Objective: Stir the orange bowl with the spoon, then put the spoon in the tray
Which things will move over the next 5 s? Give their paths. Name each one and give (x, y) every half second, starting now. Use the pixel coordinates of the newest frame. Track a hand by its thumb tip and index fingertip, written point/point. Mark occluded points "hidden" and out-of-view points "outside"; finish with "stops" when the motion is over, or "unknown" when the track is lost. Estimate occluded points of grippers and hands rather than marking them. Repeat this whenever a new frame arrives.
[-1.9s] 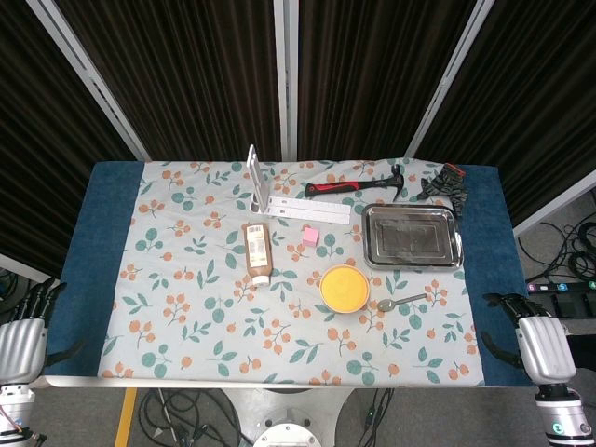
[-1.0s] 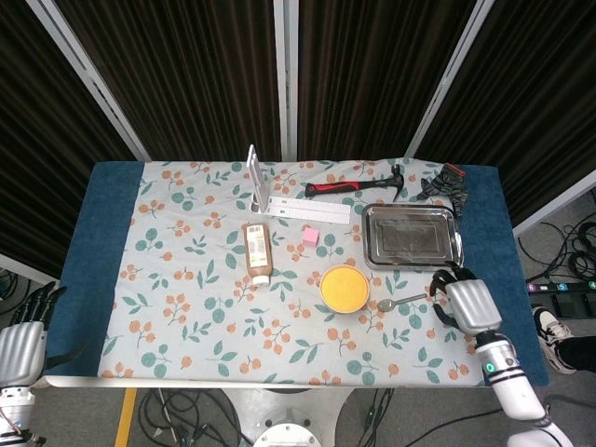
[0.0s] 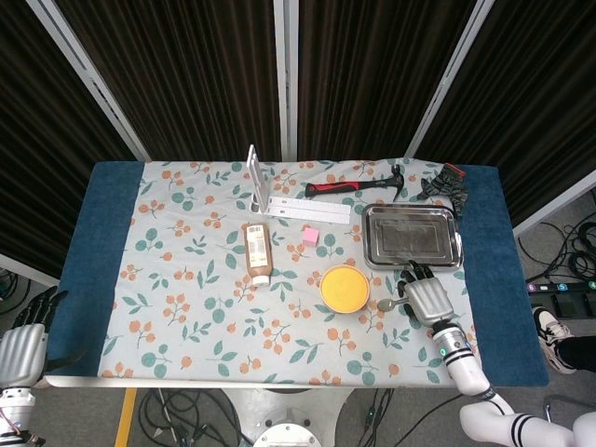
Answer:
metal spoon: (400, 302) (402, 303) (386, 287) (360, 280) (352, 280) (351, 279) (351, 280) (351, 280) (350, 282) (353, 276) (353, 270)
left robot hand: (85, 349)/(68, 291) (83, 351)/(66, 291) (81, 350)/(63, 292) (79, 352)/(59, 295) (77, 353)/(58, 294) (77, 355)/(57, 296) (77, 355)/(59, 296) stops
right robot hand: (405, 304)/(401, 297) (405, 304)/(402, 298) (391, 287)/(388, 281) (365, 280)/(360, 273) (362, 281)/(345, 253) (372, 274)/(359, 250) (361, 278)/(349, 260) (360, 278)/(347, 262) (358, 278)/(345, 262) (358, 272)/(345, 255) (356, 263)/(349, 246)

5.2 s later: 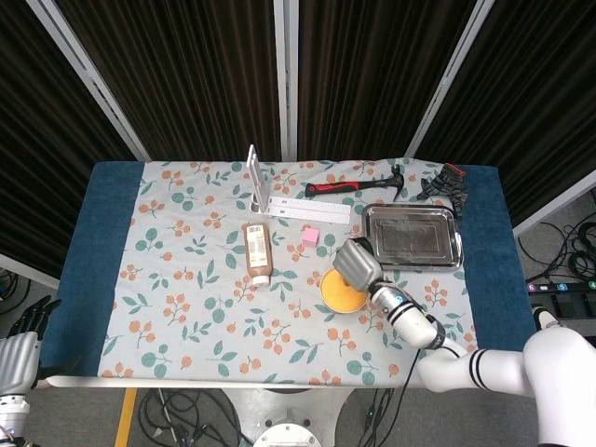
metal spoon: (352, 268) hidden hidden (349, 260) (339, 269) (345, 266) (352, 261) (348, 265) (345, 268) hidden (396, 240)
right robot hand: (355, 260)/(352, 242) (350, 266)/(344, 251) (359, 258)/(354, 239) (352, 259)/(343, 245) (343, 267)/(334, 253) (348, 264)/(339, 250) (355, 261)/(344, 247) (351, 265)/(339, 253) (354, 263)/(344, 249) (371, 253)/(364, 236) (392, 246)/(382, 230)

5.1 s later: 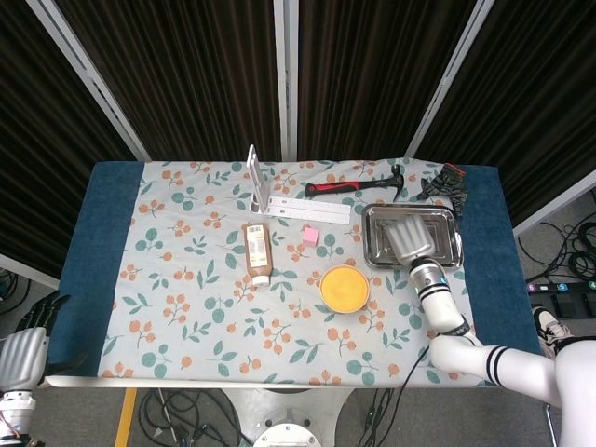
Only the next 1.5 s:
metal spoon: (396, 240) (406, 245) (409, 248) (410, 250)
right robot hand: (396, 245)/(386, 229) (413, 247)/(405, 226) (422, 258)/(417, 229) (435, 292)/(432, 253)

